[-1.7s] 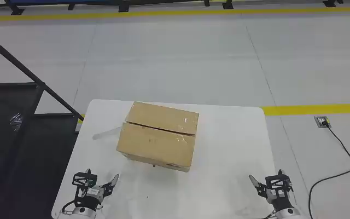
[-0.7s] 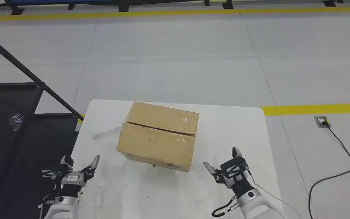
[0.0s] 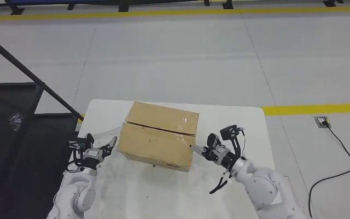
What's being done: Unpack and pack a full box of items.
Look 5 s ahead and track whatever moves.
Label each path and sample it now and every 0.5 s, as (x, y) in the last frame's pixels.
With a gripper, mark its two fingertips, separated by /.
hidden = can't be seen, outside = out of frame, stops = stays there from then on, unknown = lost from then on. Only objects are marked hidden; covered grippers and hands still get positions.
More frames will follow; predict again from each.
robot's left gripper: (87, 135)/(118, 137) (96, 136)/(126, 142) (93, 139)/(124, 145) (95, 148)/(125, 164) (104, 155)/(130, 175) (104, 155)/(130, 175) (104, 155)/(130, 175) (103, 153)/(131, 174) (106, 155)/(133, 176) (106, 158)/(132, 179) (106, 159)/(133, 180)
robot's right gripper: (190, 147)/(210, 137) (184, 150)/(197, 139) (197, 174)/(193, 151) (188, 202)/(194, 173) (180, 151)/(187, 149) (180, 152)/(186, 148) (180, 152)/(186, 148) (175, 137)/(184, 143) (181, 108)/(187, 116) (174, 91)/(189, 98) (174, 91)/(189, 99)

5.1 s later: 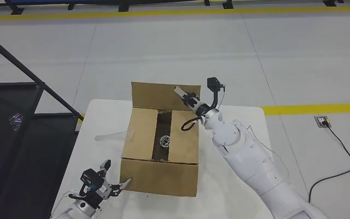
robot's left gripper: (106, 159)/(133, 180) (103, 163)/(130, 184) (86, 158)/(117, 177) (73, 158)/(107, 173) (77, 159)/(110, 175) (93, 151)/(125, 171) (96, 137)/(129, 153) (90, 138)/(123, 152) (90, 144)/(122, 159) (92, 144)/(125, 160) (103, 144)/(134, 163)
robot's right gripper: (175, 88)/(190, 97) (178, 86)/(193, 100) (158, 97)/(168, 105) (144, 121)/(160, 129) (143, 113)/(154, 128) (133, 104)/(142, 118) (122, 107)/(131, 118) (132, 108)/(150, 115) (142, 109)/(160, 117) (137, 115)/(153, 125) (134, 104)/(142, 116)

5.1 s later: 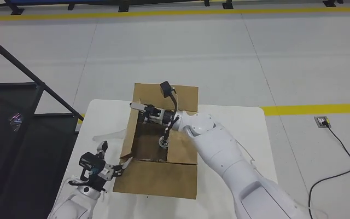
robot's left gripper: (102, 140)/(134, 158) (78, 137)/(114, 144) (74, 147)/(109, 152) (66, 144)/(104, 147) (66, 135)/(111, 147) (141, 131)/(168, 153) (145, 135)/(169, 152) (164, 140)/(179, 147) (171, 139)/(183, 145) (185, 127)/(198, 136) (206, 130)/(226, 138)
robot's right gripper: (132, 104)/(139, 115) (131, 112)/(134, 119) (154, 108)/(152, 105) (163, 112)/(159, 108) (176, 123)/(171, 110) (213, 147)/(207, 124) (210, 150)/(205, 124) (215, 154)/(212, 127) (217, 157)/(214, 129) (226, 155)/(223, 126) (271, 163)/(269, 133)

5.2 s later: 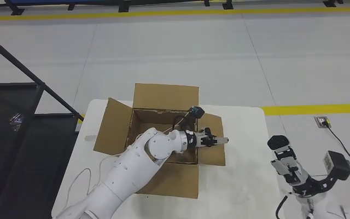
small spray can: hidden (184, 136) (184, 136) (184, 136) hidden hidden (184, 136) (197, 135) (220, 135) (243, 134) (251, 136)
robot's left gripper: (209, 133)/(230, 140) (212, 126)/(232, 136) (154, 116)/(169, 130) (100, 139)/(105, 151) (98, 137)/(104, 147) (88, 137)/(86, 148) stops
robot's right gripper: (274, 163)/(275, 136) (266, 163)/(270, 132) (203, 153)/(220, 119) (167, 165)/(181, 132) (162, 158)/(178, 127) (167, 146)/(182, 119) (173, 145)/(189, 122) (180, 138)/(184, 131) (172, 123)/(176, 115) (243, 123)/(252, 120) (247, 137)/(255, 135)

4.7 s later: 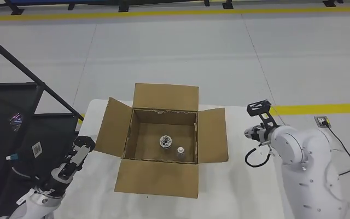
small spray can: (252, 134) (251, 137) (250, 140) stops
clear plastic bottle: (180, 153) (180, 153) (180, 153) hidden hidden hidden hidden hidden (240, 155) (248, 159) (254, 163)
robot's right gripper: (251, 132)/(260, 129) (247, 138)/(255, 137) (238, 139)/(266, 133) (202, 137)/(230, 112) (169, 157)/(185, 127) (172, 159)/(186, 135) (178, 152)/(182, 147) (186, 138)/(190, 132) (239, 155)/(246, 152) (253, 160)/(259, 158) (251, 162)/(261, 159)

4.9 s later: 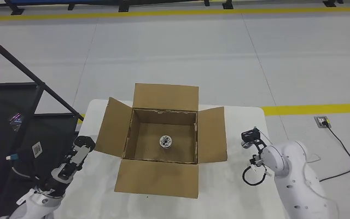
round metal part: (165, 142) (165, 142) (165, 142) hidden hidden (161, 140) (156, 133) hidden (237, 167) (234, 170) (231, 173)
robot's left gripper: (88, 137)/(86, 148) (88, 137)/(86, 148) (88, 137)/(86, 148) (70, 140)/(63, 146) stops
robot's right gripper: (253, 161)/(259, 159) (247, 163)/(269, 156) (202, 153)/(231, 125) (156, 151)/(173, 122) (154, 154)/(172, 130) (159, 148)/(169, 136) (150, 135)/(156, 125) (168, 142)/(176, 131) (230, 155)/(244, 148) (228, 172)/(238, 165) (228, 174)/(238, 168)

